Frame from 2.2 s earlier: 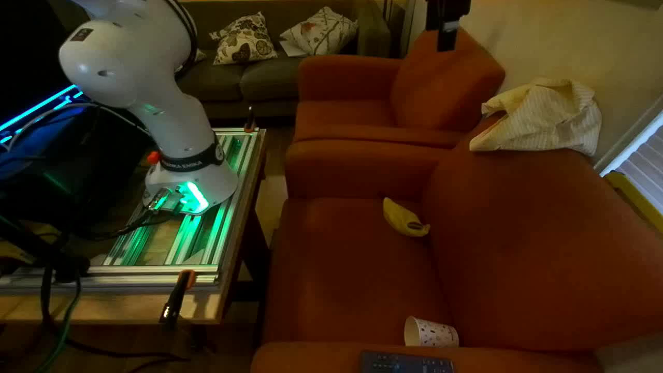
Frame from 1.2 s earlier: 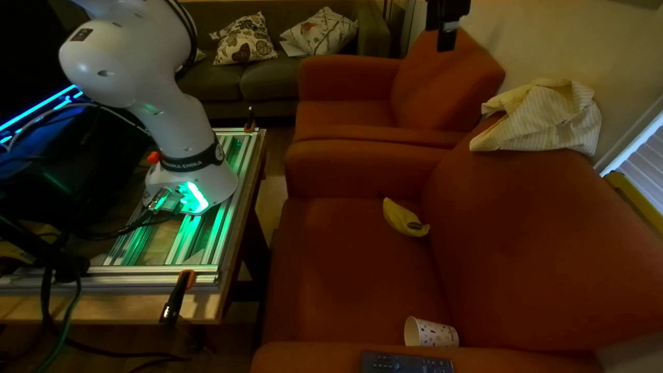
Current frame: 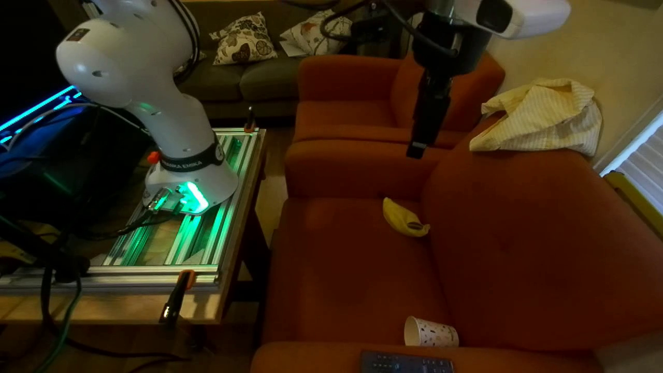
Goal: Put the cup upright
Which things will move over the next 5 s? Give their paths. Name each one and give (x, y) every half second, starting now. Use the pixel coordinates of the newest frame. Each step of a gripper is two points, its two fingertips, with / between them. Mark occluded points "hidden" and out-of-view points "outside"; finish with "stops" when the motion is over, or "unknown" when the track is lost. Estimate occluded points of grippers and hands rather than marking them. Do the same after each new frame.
gripper: (415, 156)/(420, 123) (415, 157)/(421, 123) (418, 200)/(433, 169) (407, 238)/(426, 209) (394, 258)/(413, 230) (396, 258)/(415, 229) (396, 264)/(416, 237) (402, 286)/(421, 259) (391, 309)/(411, 283) (395, 329)/(417, 302) (408, 335)/(428, 307)

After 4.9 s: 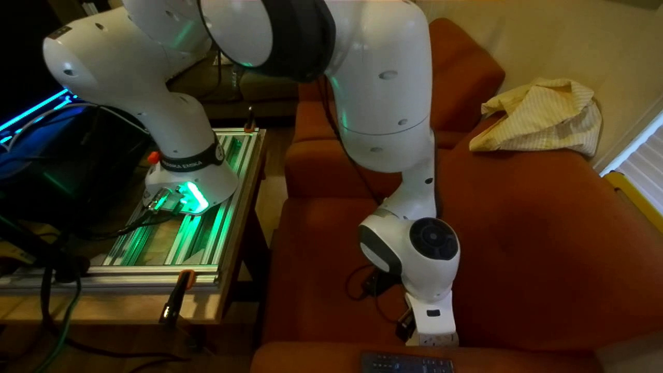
white patterned paper cup: (430, 334) (430, 334) (431, 334) (434, 334) (436, 334) (425, 326) (412, 318) (396, 320) (392, 326) (393, 330) (396, 331)
gripper: (407, 334)/(427, 306) (409, 340)/(427, 312) (414, 340)/(423, 324) (421, 329)/(421, 328) (423, 327)/(423, 326) (428, 312)/(428, 311) (407, 300)/(408, 299) (388, 304)/(388, 302) (387, 312)/(387, 311) (392, 316)/(391, 314) (395, 318)/(394, 317)

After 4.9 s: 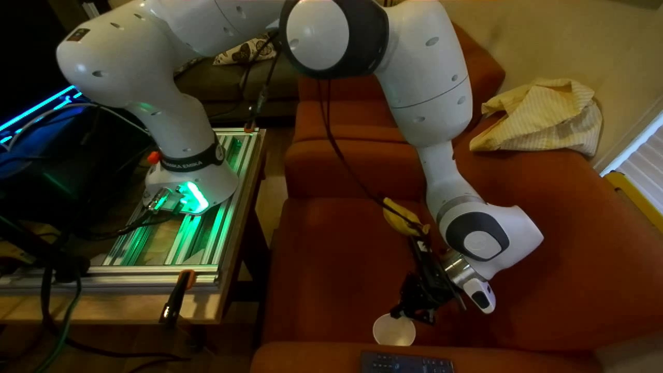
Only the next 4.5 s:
white patterned paper cup: (395, 332) (401, 331) (408, 328) stops
gripper: (393, 318)/(393, 316) (398, 315)/(398, 314) (404, 310)/(403, 309) (407, 316)/(402, 301) (426, 317)/(414, 286) (447, 307)/(437, 273) (439, 297)/(439, 263) (421, 298)/(428, 264) (406, 296)/(419, 264) (402, 290)/(418, 257)

